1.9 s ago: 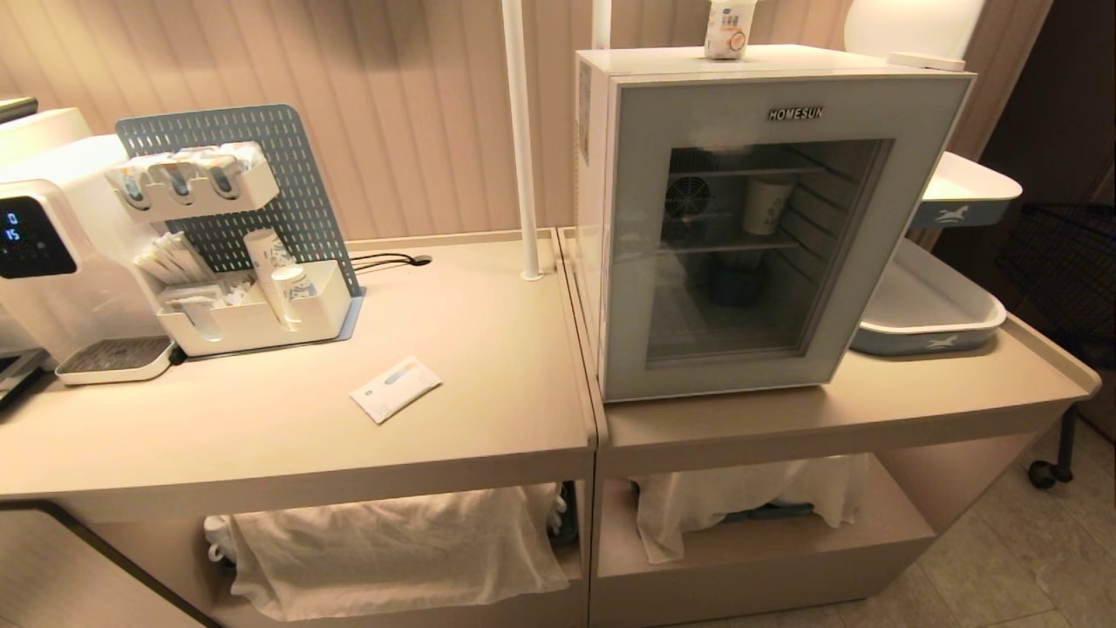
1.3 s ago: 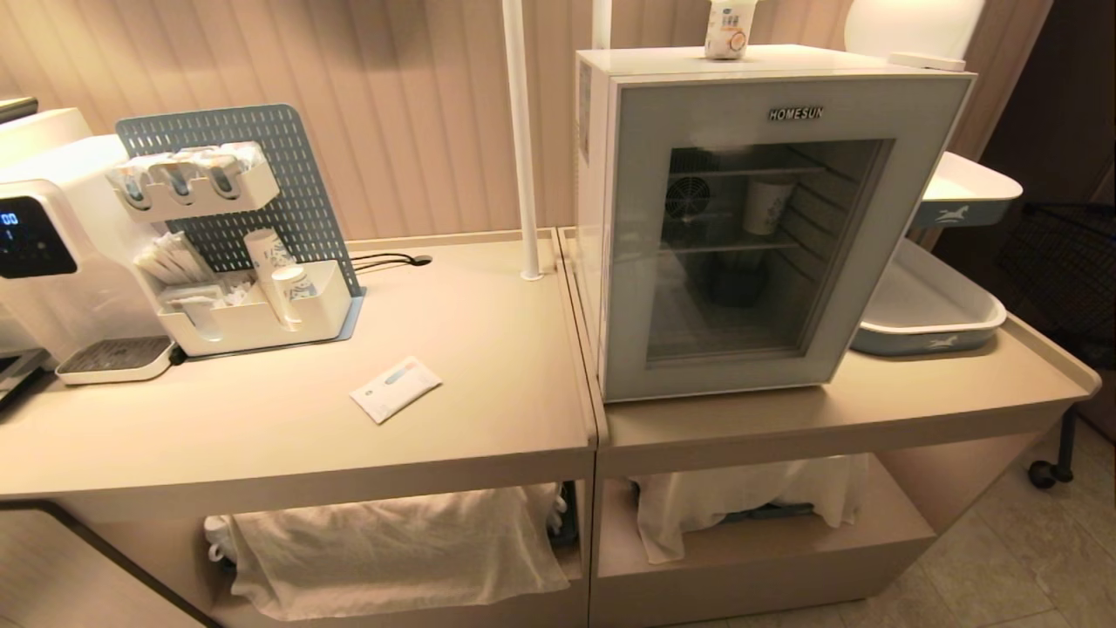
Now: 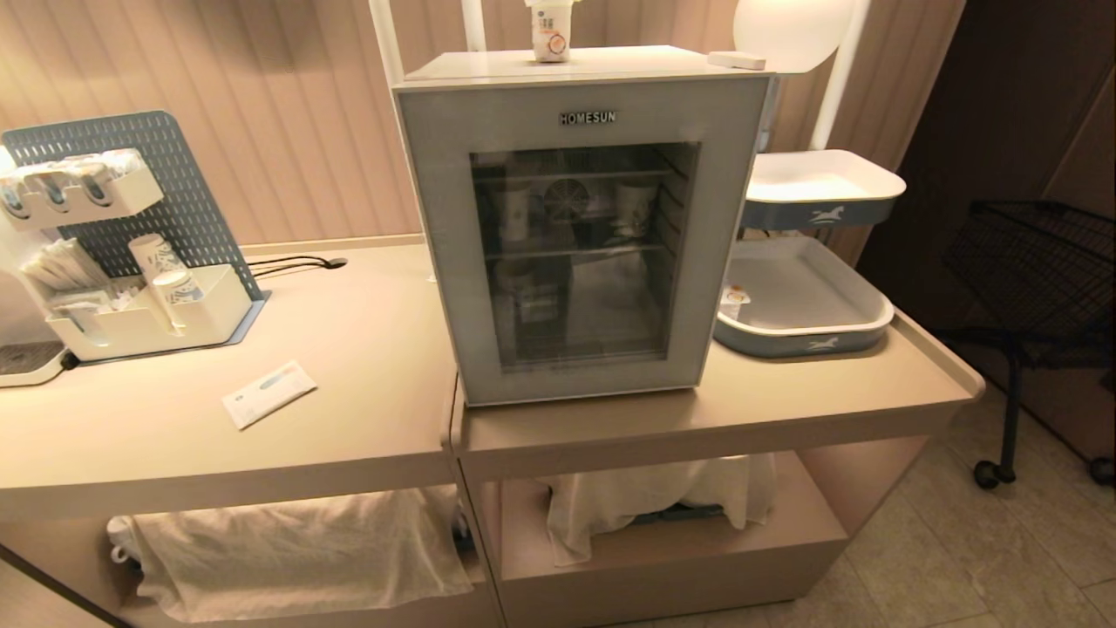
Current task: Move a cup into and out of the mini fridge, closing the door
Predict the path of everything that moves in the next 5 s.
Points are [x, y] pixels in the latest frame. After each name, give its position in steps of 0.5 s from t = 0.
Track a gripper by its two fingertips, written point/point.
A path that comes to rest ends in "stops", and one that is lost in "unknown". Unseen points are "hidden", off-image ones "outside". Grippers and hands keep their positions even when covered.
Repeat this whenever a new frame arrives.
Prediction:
mini fridge glass door: [584, 249] [585, 258] [587, 270] stops
robot's left gripper: outside outside outside outside outside [90, 272]/[93, 271] [317, 308]/[340, 299] [374, 301]/[400, 297] [401, 321]/[413, 326] [407, 330]/[421, 348] [420, 326]/[439, 349]

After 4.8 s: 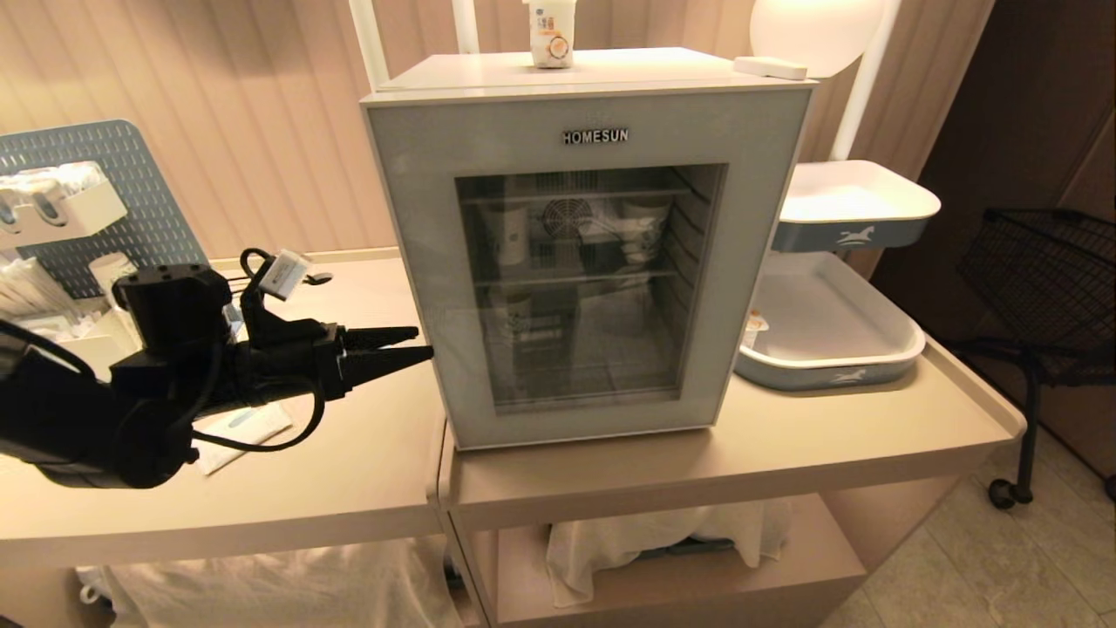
mini fridge glass door: [588, 276] [588, 276] [588, 276] [588, 276] [588, 276] [588, 276] [589, 279] [591, 284] [598, 301] stops
robot's left gripper: [412, 325]/[428, 346] [433, 330]/[454, 353] [430, 328]/[450, 353] [412, 343]/[424, 381] [399, 323]/[423, 351] [422, 321]/[448, 346] [439, 322]/[464, 345] [437, 331]/[448, 360] [417, 369]/[413, 418] [376, 366]/[385, 382] [410, 364]/[411, 364]

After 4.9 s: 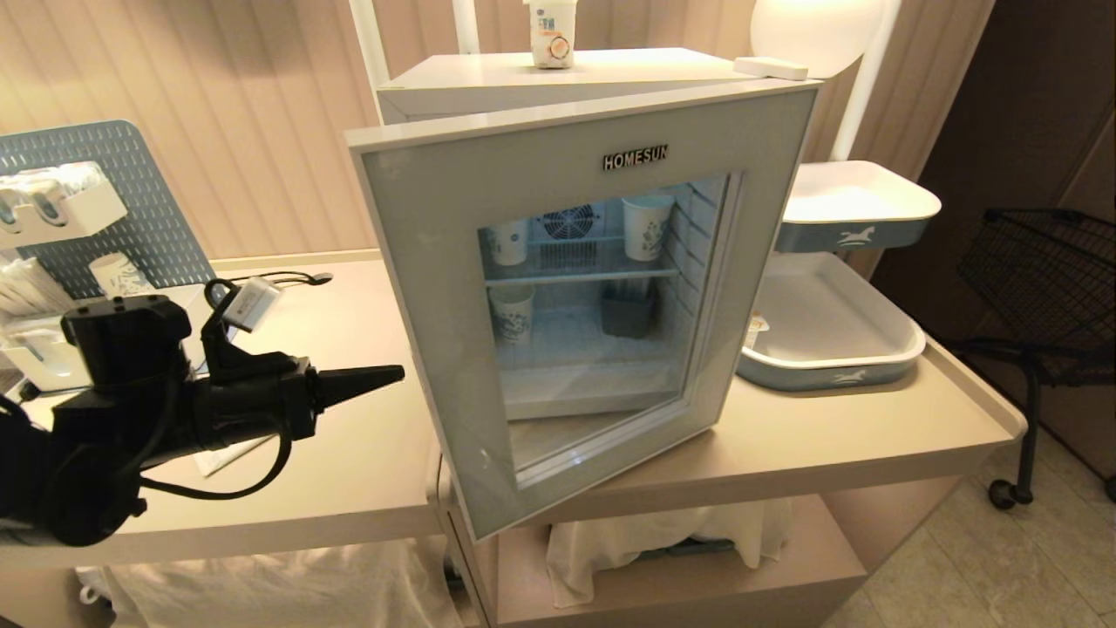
mini fridge glass door: [602, 307] [603, 308] [622, 327] [677, 359] [793, 380] [877, 369] [909, 359] [941, 348] [948, 347] [941, 349] [938, 351]
robot's left gripper: [399, 366]/[399, 367] [447, 371]/[448, 372] [466, 404]/[466, 405] [563, 456]/[563, 458] [680, 511]/[681, 514] [800, 573]/[802, 576] outside outside [638, 462]/[641, 464] outside outside

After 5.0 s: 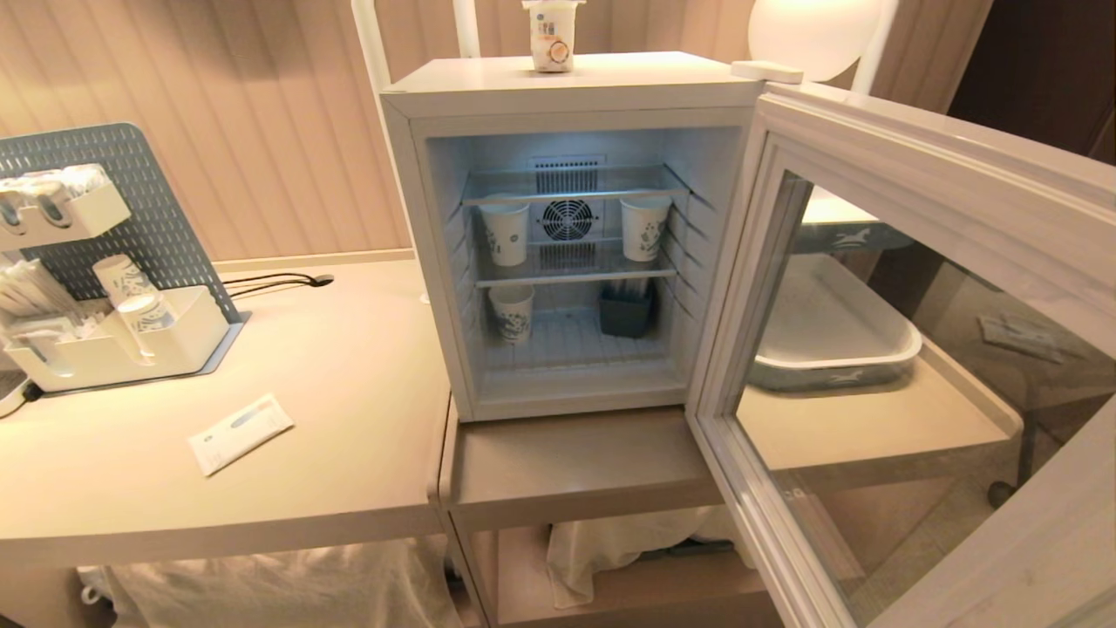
mini fridge glass door: [938, 351] [908, 335] [877, 319] [851, 303] [842, 283] [879, 274] [943, 276] [991, 278] [1022, 288] [1035, 313] [1040, 344]
white yogurt cup with orange label: [553, 33] [552, 31] [552, 29] [555, 28] [572, 27] [621, 24] [689, 23] [746, 22] [773, 21] [801, 24] [834, 28]

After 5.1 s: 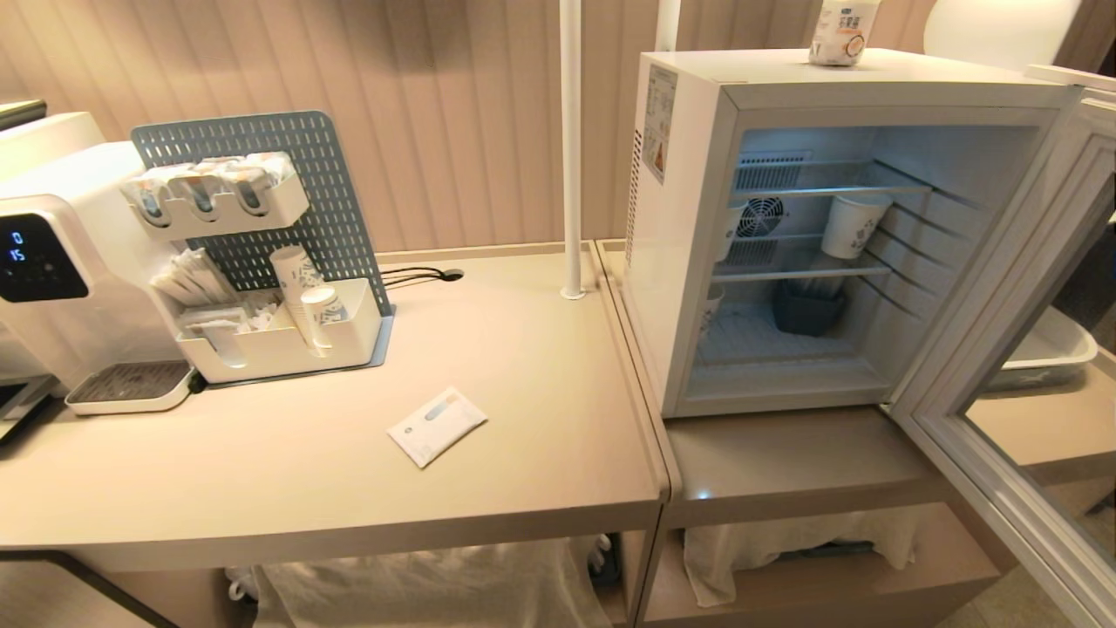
mini fridge glass door: [1041, 352] [1043, 355] [1055, 382] [1074, 448] [1083, 507] stops
white yogurt cup with orange label: [842, 30] [846, 29] [891, 29] [990, 35] [1050, 44] [1070, 35] [1084, 24] [1092, 17] stops

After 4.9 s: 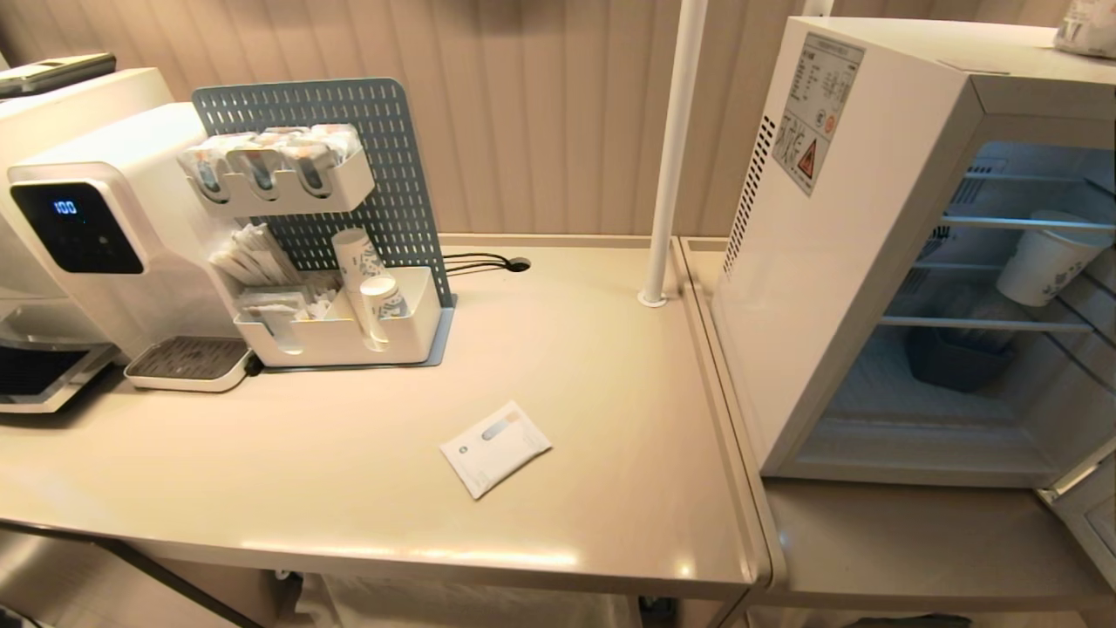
robot's right gripper: outside outside outside [1020, 5]/outside [1034, 9]/[1110, 17] [1064, 5]/[1103, 9] outside outside stops

